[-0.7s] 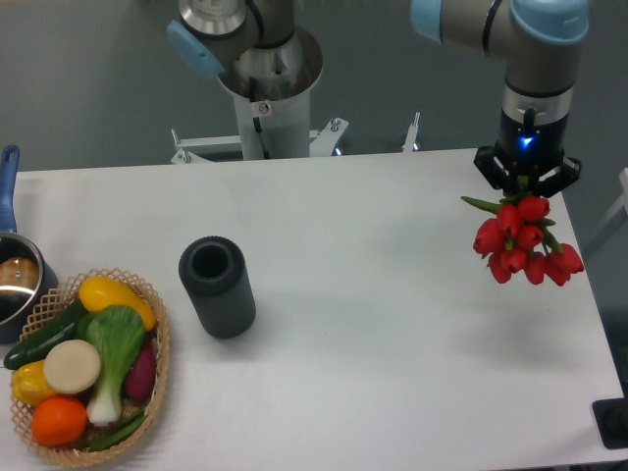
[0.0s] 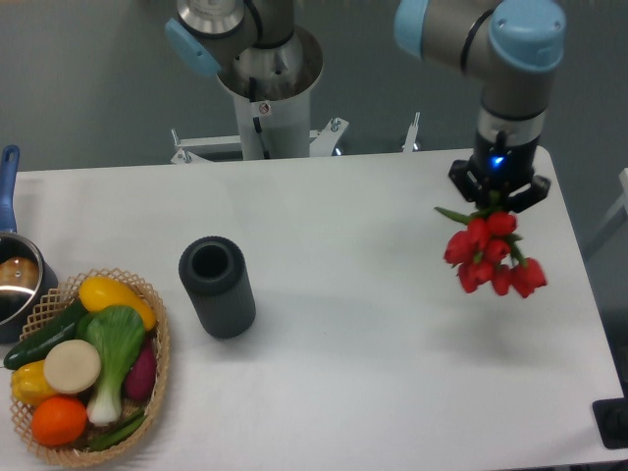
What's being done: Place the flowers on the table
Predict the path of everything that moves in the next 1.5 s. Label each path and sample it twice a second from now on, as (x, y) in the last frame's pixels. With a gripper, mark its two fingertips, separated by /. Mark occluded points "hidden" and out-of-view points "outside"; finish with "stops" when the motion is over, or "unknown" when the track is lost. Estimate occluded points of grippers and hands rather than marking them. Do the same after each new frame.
red tulip bouquet: (492, 251) (413, 295) (384, 305) (356, 314)
black robot gripper: (488, 206)/(502, 212) (415, 262)/(430, 268) (401, 262)/(435, 276) (388, 261)/(440, 285)

